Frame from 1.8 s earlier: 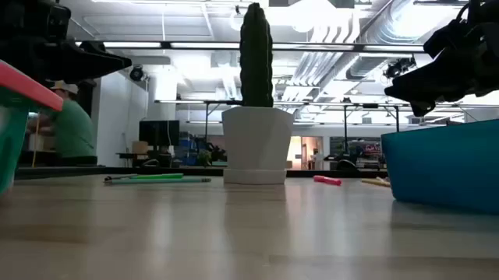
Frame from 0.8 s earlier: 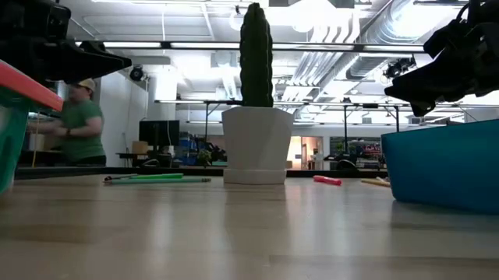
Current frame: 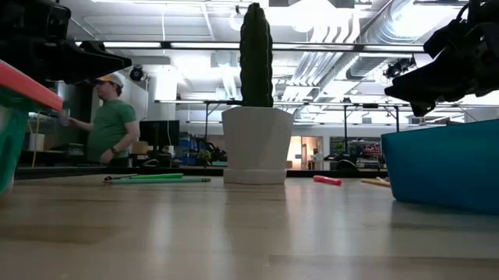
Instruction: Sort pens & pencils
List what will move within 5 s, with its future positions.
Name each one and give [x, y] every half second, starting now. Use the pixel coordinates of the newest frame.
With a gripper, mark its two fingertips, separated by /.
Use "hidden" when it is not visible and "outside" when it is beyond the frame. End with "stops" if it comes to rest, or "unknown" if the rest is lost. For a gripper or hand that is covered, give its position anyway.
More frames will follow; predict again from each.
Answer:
robot's left gripper: [130, 64]/[122, 65] [130, 63]/[122, 65] [130, 65]/[122, 63] [126, 16]/outside outside outside outside outside [127, 14]/[127, 11] [114, 34]/[114, 32] [113, 34]/[113, 33]
robot's right gripper: [391, 88]/[385, 95] [391, 88]/[385, 95] [389, 79]/[383, 88] [389, 14]/[383, 29] [399, 4]/[393, 18] outside outside [327, 4]/[329, 7] [339, 60]/[341, 61] [364, 119]/[370, 120] [335, 139]/[345, 142]

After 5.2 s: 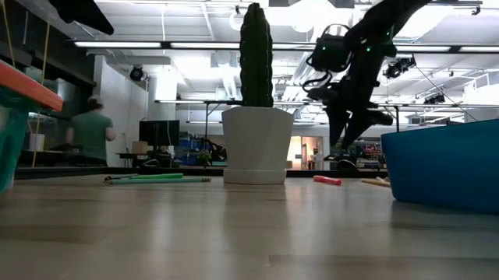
robot's right gripper: [332, 145]/[341, 148] [317, 162]/[326, 165] [315, 165]/[324, 167] [316, 165]/[325, 167] [317, 166]/[326, 168] [317, 166]/[326, 168] [318, 167]/[328, 168] [317, 170]/[327, 171] [320, 178]/[329, 179] [327, 179]/[333, 179] [335, 180]/[337, 180]

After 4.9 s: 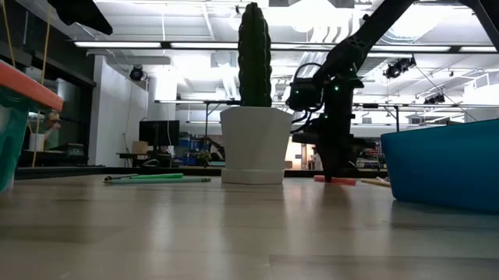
red pen: [334, 180] [337, 159] [334, 120] [340, 69] [344, 29] hidden hidden hidden hidden [496, 79] hidden
robot's left gripper: [112, 34]/[112, 33] [112, 34]/[111, 33] [107, 38]/[107, 37] [112, 32]/[111, 30] outside outside outside outside outside outside outside
robot's right gripper: [334, 180]/[336, 180] [331, 158]/[333, 157] [331, 117]/[332, 117] [340, 62]/[342, 63] [334, 19]/[335, 21] outside outside outside outside outside outside

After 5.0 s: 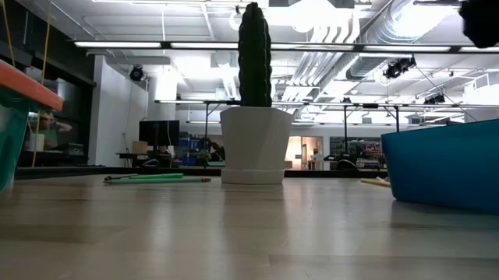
robot's left gripper: outside [125, 19]/[125, 15] [148, 32]/[147, 30] [167, 44]/[166, 42] [161, 76]/[160, 74] [160, 73]/[159, 71] [160, 73]/[159, 71] [159, 75]/[158, 73] stops
robot's right gripper: outside [393, 69]/[402, 79] [360, 104]/[369, 108] [369, 128]/[378, 131] [374, 163]/[384, 164] [373, 166]/[383, 167] [374, 167]/[384, 169] [373, 178]/[384, 179] [376, 179]/[381, 179] [375, 179]/[380, 179] [357, 167]/[361, 168]

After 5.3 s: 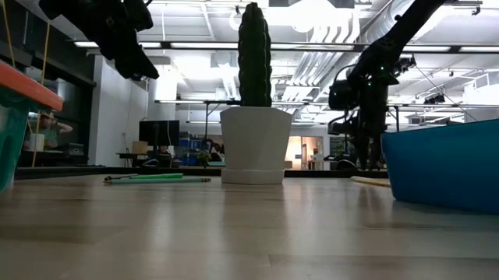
pale pink pen: [373, 180] [373, 180] [372, 180] [376, 181] [386, 181] [377, 168] [368, 155] [367, 128] [373, 93] [391, 63] [457, 62]
robot's right gripper: [365, 169]/[369, 170] [353, 169]/[357, 170] [353, 177]/[361, 178] [362, 178]/[370, 179] [379, 179]/[386, 179] [375, 176]/[376, 176] [351, 153]/[352, 153] [340, 141]/[341, 141] [343, 110]/[344, 110] [366, 60]/[367, 61] [429, 70]/[431, 71]

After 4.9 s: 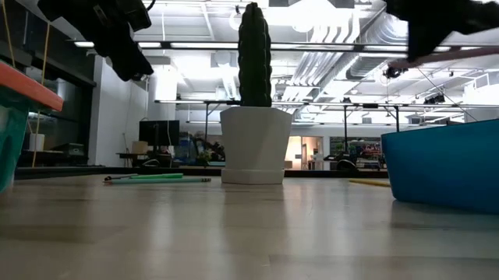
pale pink pen: [448, 56] [493, 86] hidden hidden hidden hidden hidden hidden hidden hidden hidden
robot's left gripper: [150, 72]/[149, 69] [148, 72]/[147, 68] [129, 81]/[128, 77] [146, 64]/[144, 60] [150, 58]/[147, 54] stops
robot's right gripper: [414, 65]/[416, 66] [497, 89]/outside [497, 99]/outside [407, 113]/[421, 115] [361, 122]/[372, 124] [366, 152]/[378, 153] [370, 164]/[380, 164] [364, 169]/[373, 169] [362, 173]/[369, 174] [364, 180]/[372, 180] [371, 180]/[378, 180]

